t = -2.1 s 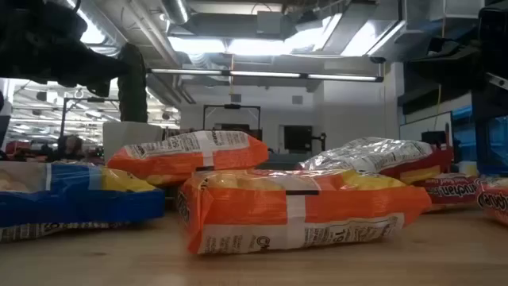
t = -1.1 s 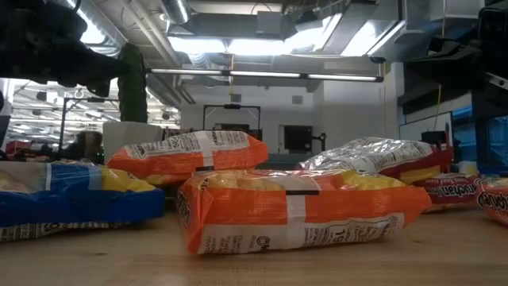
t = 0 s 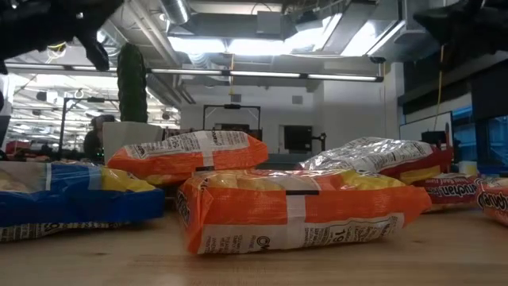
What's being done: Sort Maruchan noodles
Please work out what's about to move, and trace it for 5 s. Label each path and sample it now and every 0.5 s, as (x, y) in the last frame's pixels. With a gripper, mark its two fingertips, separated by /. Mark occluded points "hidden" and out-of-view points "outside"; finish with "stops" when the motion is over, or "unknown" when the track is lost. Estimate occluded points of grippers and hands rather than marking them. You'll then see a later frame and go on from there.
red ramen packet: hidden hidden hidden hidden hidden hidden (354, 143) (340, 101) (366, 109) (361, 124) (348, 137)
orange ramen packet: (300, 211) (300, 211) (300, 211) (300, 211) (297, 211) (291, 212) (286, 212) stops
robot's right gripper: (413, 13)/(413, 13) outside (387, 79)/(379, 89) (405, 151)/(402, 163) (398, 154)/(393, 171) (396, 158)/(391, 176) (399, 169)/(398, 170) (367, 116)/(367, 116) (383, 108)/(383, 108) (383, 134)/(383, 134) (363, 145)/(363, 145)

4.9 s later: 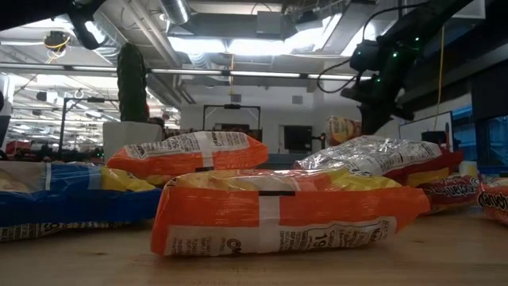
red ramen packet: (349, 135) (344, 145) (346, 159) hidden hidden hidden hidden hidden hidden hidden hidden
red ramen packet: (433, 193) (433, 193) (433, 193) (433, 193) (433, 193) (433, 193) (433, 193) (433, 193) (433, 193) (431, 193) (419, 194)
orange ramen packet: (286, 212) (286, 212) (286, 212) (286, 212) (286, 212) (286, 212) (286, 212) (286, 212) (286, 212) (284, 212) (265, 214)
robot's right gripper: (363, 141)/(363, 141) (358, 149)/(359, 150) (355, 148)/(364, 151) (357, 149)/(369, 152) (370, 166)/(373, 166) (359, 170)/(360, 170) (353, 167)/(354, 167) (343, 128)/(344, 133) (347, 92)/(356, 115) (371, 131)/(388, 158) (354, 151)/(368, 177)

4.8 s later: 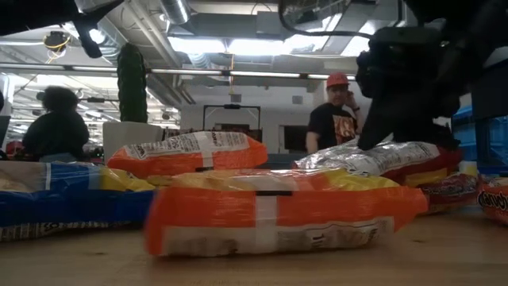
red ramen packet: (379, 164) (373, 164) (369, 128) (366, 92) (377, 100) (372, 132) (364, 143) (365, 151) (360, 154) (355, 159) (353, 160)
red ramen packet: (429, 194) (405, 195) stops
orange ramen packet: (281, 213) (242, 214) (217, 219) (191, 223) (183, 224) stops
orange ramen packet: (188, 156) (177, 160) (165, 160) (153, 160) stops
blue ramen packet: (71, 199) (51, 199) (38, 199) (24, 199) (20, 199) stops
robot's right gripper: (360, 148)/(376, 175) (356, 155)/(360, 164) (331, 102)/(331, 103) (353, 72)/(353, 72) (380, 83)/(380, 83) (367, 120)/(367, 120) (368, 132)/(368, 132) (365, 139)/(365, 139) (352, 143)/(358, 141) (338, 141)/(349, 138) (331, 115)/(333, 115)

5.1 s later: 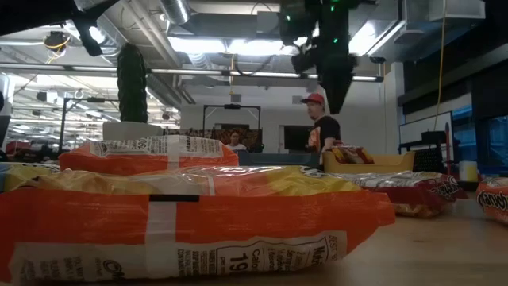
red ramen packet: (401, 194) (401, 194) (401, 194) (403, 194) (409, 195) (415, 196) (417, 196) (413, 196) (394, 193) (391, 186) (341, 161)
robot's left gripper: outside outside (126, 1)/outside (126, 3)/outside (126, 3)/outside (126, 3)/outside (126, 2)/outside (128, 4)/outside stops
robot's right gripper: (339, 114)/(334, 114) (410, 128)/(368, 129) (441, 175)/(387, 168) (402, 198)/(360, 181) (382, 175)/(380, 174) (389, 90)/(389, 90) (370, 42)/(361, 46) (463, 139)/(382, 135) (415, 199)/(376, 183) (419, 166)/(419, 166) (370, 30)/(370, 30)

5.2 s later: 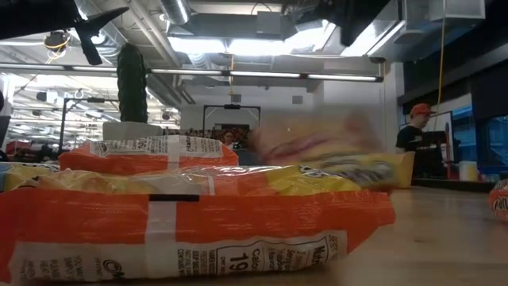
red ramen packet: (321, 151) (317, 180) (317, 180) (323, 184) (329, 189) (343, 194) (348, 193) (304, 153) (336, 126) (362, 114) (384, 117)
orange ramen packet: (183, 224) (183, 224) (183, 224) (179, 225) (175, 226) (159, 230) stops
robot's left gripper: (128, 7)/outside (129, 7)/outside (131, 17)/(127, 3) (131, 23)/(128, 10) (131, 22)/(128, 9) (131, 21)/(128, 7) (131, 20)/(128, 7) (131, 20)/(128, 7) (131, 20)/(128, 7) (131, 21)/(128, 8) (132, 25)/(130, 13)
robot's right gripper: (346, 44)/(346, 44) (333, 112)/(314, 120) (359, 143)/(325, 159) (358, 144)/(323, 170) (350, 146)/(315, 179) (347, 174)/(331, 188) (333, 174)/(333, 174) (318, 119)/(318, 119) (352, 96)/(352, 96) (374, 85)/(374, 85) (390, 93)/(390, 93)

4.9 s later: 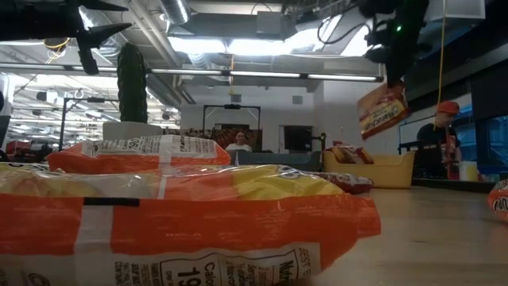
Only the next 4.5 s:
red ramen packet: (383, 110) (384, 136) (376, 144) (370, 153) (368, 162) stops
red ramen packet: (330, 184) (330, 184) (330, 184) (330, 184) (330, 184) (330, 184) (330, 184) (329, 184) (328, 183) (322, 152)
robot's right gripper: (391, 88)/(391, 88) (385, 114)/(385, 114) (372, 119)/(372, 119) (359, 135)/(360, 135) (348, 135)/(356, 130) (366, 114)/(366, 113) (332, 176)/(324, 159) (330, 196)/(322, 174) (338, 189)/(338, 180) (325, 136)/(325, 136)

